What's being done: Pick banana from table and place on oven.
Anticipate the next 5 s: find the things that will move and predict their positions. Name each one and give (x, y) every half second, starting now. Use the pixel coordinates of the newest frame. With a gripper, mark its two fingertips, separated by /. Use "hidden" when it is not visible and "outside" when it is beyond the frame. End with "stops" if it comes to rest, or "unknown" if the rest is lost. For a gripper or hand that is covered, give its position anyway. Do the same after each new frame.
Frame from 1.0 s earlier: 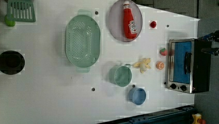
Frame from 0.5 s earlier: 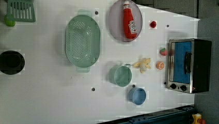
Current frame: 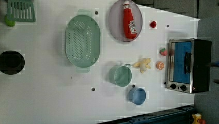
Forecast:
robot gripper: (206, 65)/(214, 81) (156, 66)/(166, 78) (149, 60)/(157, 71) (140, 61)/(148, 72) (134, 65)/(139, 72) (147, 65)/(152, 70) (170, 63)/(173, 67) (192, 61)/(195, 65) (209, 60)/(211, 63) (214, 62)/(216, 65) (212, 67)/(215, 71)

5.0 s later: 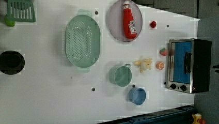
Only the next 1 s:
robot gripper: (212, 67)/(215, 71) (209, 59)/(216, 67) outside

